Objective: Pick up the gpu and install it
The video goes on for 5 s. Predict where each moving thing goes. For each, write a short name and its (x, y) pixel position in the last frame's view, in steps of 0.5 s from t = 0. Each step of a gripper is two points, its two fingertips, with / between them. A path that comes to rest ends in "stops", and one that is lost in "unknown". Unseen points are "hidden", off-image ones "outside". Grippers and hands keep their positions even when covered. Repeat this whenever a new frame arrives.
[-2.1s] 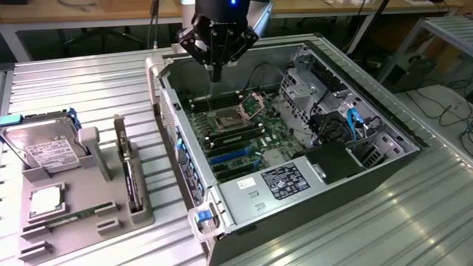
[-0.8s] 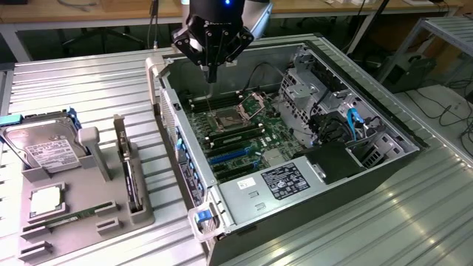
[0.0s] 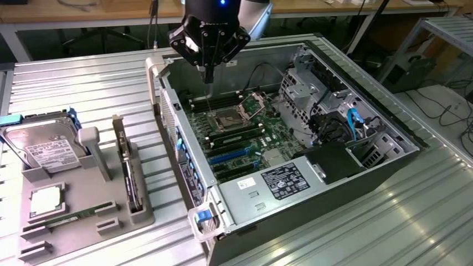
gripper: (208, 80)/(208, 80) (206, 80)/(206, 80) (204, 80)/(204, 81) (203, 81)/(202, 81) (201, 81)/(200, 81) (199, 81)/(199, 81) (197, 82)/(197, 82) (196, 82)/(196, 82) (194, 82)/(194, 82) stops

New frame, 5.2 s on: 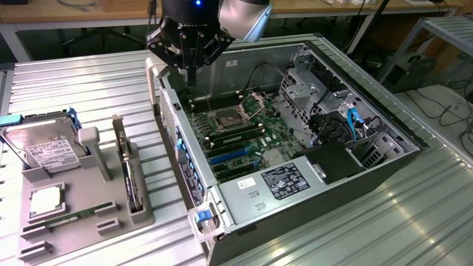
gripper: (191, 83)/(190, 83) (189, 83)/(189, 83) (187, 83)/(187, 83) (185, 84)/(184, 84) (182, 85)/(181, 85) (178, 86)/(178, 86) (174, 88)/(174, 88) (170, 89)/(170, 89) (166, 91)/(166, 91) (163, 92)/(162, 92) (159, 93)/(158, 93)

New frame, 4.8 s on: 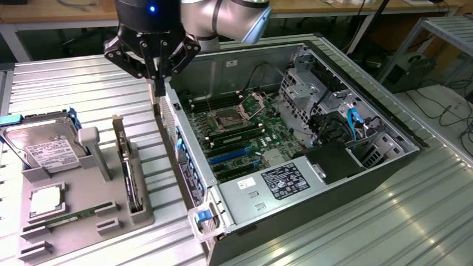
gripper: (160, 93)/(160, 93) (156, 94)/(156, 94) (152, 95)/(152, 95) (149, 97)/(148, 97) (145, 98)/(144, 98) (140, 100)/(140, 100) (137, 101)/(136, 101) (132, 104)/(131, 104) (126, 107)/(126, 107) (122, 109)/(121, 109) (118, 111)/(118, 111)

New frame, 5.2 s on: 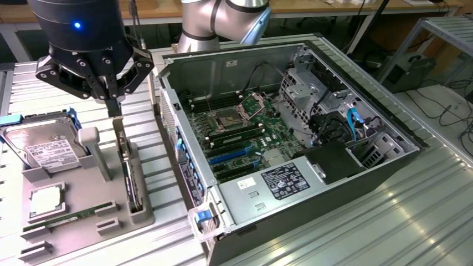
gripper: (117, 112)/(116, 112) (116, 112)/(116, 113) (116, 112)/(116, 113) (117, 112)/(115, 113) (126, 111)/(106, 114) (134, 108)/(96, 114) (139, 106)/(89, 113) (139, 106)/(89, 113) (139, 107)/(90, 115) (141, 111)/(92, 119) (142, 116)/(94, 125)

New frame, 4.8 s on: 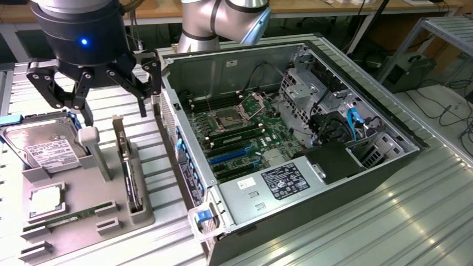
gripper: (142, 114)/(94, 122) (142, 119)/(94, 127) (143, 123)/(96, 132) (143, 126)/(97, 135) (144, 129)/(98, 138) (145, 133)/(100, 142) (146, 137)/(102, 146) (147, 143)/(104, 153) (148, 147)/(105, 157) (149, 151)/(107, 161) (149, 154)/(108, 164)

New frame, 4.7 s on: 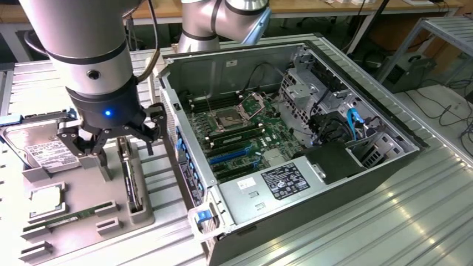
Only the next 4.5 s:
gripper: (149, 153)/(108, 162) (149, 154)/(108, 164) (150, 155)/(109, 165) (149, 157)/(109, 168) (148, 160)/(108, 172) (147, 162)/(107, 174) (147, 165)/(108, 177) (147, 168)/(109, 179) (148, 169)/(110, 181) (148, 172)/(111, 183)

